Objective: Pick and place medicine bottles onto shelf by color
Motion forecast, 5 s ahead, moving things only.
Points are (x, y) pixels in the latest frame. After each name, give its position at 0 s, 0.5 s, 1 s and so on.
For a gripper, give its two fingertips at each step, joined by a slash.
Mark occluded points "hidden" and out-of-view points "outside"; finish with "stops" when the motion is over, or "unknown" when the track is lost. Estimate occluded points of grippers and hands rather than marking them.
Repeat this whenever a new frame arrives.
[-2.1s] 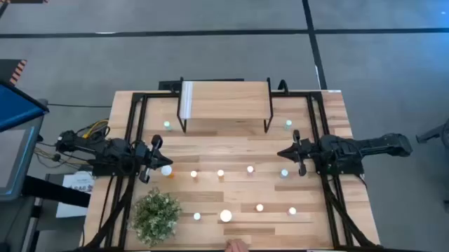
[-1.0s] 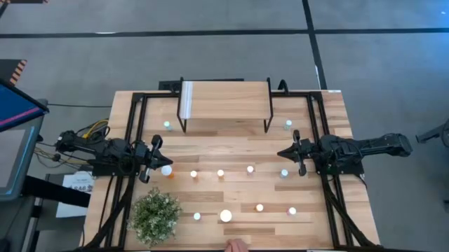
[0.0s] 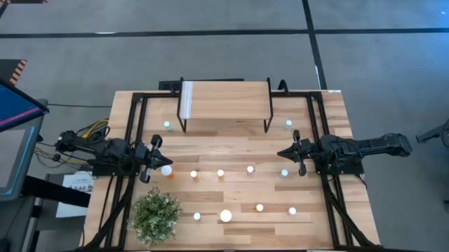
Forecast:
robot's left gripper: (173, 163)/(173, 163) (173, 163)/(173, 163) (173, 163)/(173, 163) (174, 157)/(174, 157) (174, 156)/(174, 156) (173, 154)/(173, 154) (173, 154)/(173, 155) (172, 153)/(172, 153) (171, 150)/(171, 150) stops
robot's right gripper: (277, 154)/(277, 153) (277, 154)/(277, 153) (277, 154)/(277, 153) (277, 153)/(277, 152) (280, 148)/(280, 147) (282, 139)/(282, 137) (281, 137)/(282, 135) (283, 128)/(284, 126) (278, 131)/(279, 128) (276, 133)/(279, 125) (277, 130)/(282, 123)

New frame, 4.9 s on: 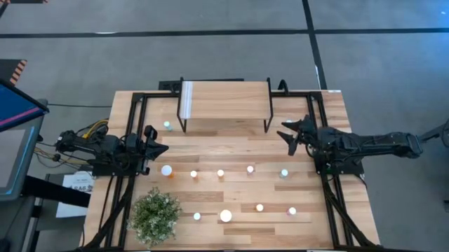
green medicine bottle with white cap: (288, 125) (288, 125) (288, 125) (288, 125) (288, 125) (288, 125) (288, 123) (285, 112) (277, 92) (262, 86) (260, 89)
robot's right gripper: (276, 131)/(282, 123) (278, 130)/(284, 123) (284, 122)/(292, 118) (285, 123)/(294, 121) (284, 123)/(293, 121) (285, 123)/(290, 121) (284, 123)/(288, 121) (284, 109)/(289, 107) (273, 91)/(278, 88) (259, 86)/(264, 83) (257, 89)/(262, 87)

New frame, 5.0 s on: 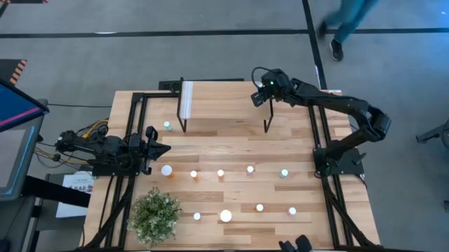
robot's right gripper: (257, 89)/(262, 87) (256, 90)/(263, 86) (260, 92)/(268, 87) (248, 126)/(254, 116) (242, 164)/(244, 152) (239, 174)/(240, 162) (245, 178)/(246, 167) (245, 172)/(248, 162) (247, 175)/(250, 164) stops

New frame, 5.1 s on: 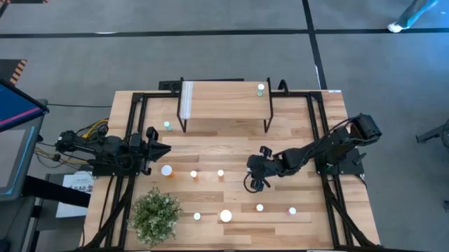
pink medicine bottle with white cap: (250, 171) (246, 167) (242, 163) (240, 153) (243, 133) (249, 115) (255, 105) (259, 102) stops
robot's right gripper: (248, 172)/(250, 166) (247, 172)/(249, 166) (239, 170)/(240, 164) (239, 155)/(240, 149) (243, 132)/(245, 126) (245, 117)/(248, 112) (255, 105)/(259, 100) (258, 103)/(261, 98) (257, 105)/(262, 98) (262, 109)/(267, 101) (262, 138)/(266, 129)

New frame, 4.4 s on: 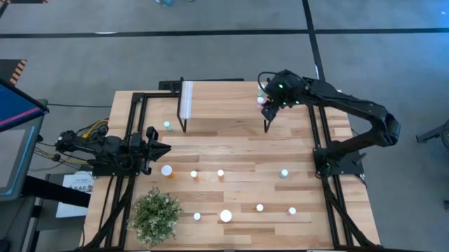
robot's right gripper: (261, 106)/(267, 99) (263, 131)/(267, 121) (265, 158)/(267, 149) (271, 173)/(275, 164) (279, 175)/(284, 165) (279, 175)/(285, 166) (282, 175)/(287, 166) (282, 176)/(288, 168) (283, 176)/(287, 170) (283, 175)/(286, 171) (271, 168)/(273, 163)

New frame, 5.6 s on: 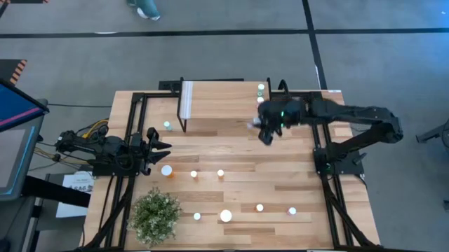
green medicine bottle with white cap: (253, 123) hidden hidden hidden hidden hidden hidden hidden hidden hidden (247, 94)
robot's right gripper: (253, 124)/(255, 118) (245, 99)/(248, 94) (246, 95)/(249, 91) (246, 96)/(250, 92) (245, 95)/(249, 91) (247, 96)/(251, 91) (245, 96)/(250, 91) (245, 97)/(249, 92) (245, 99)/(251, 91) (245, 94)/(252, 85) (248, 102)/(254, 90)

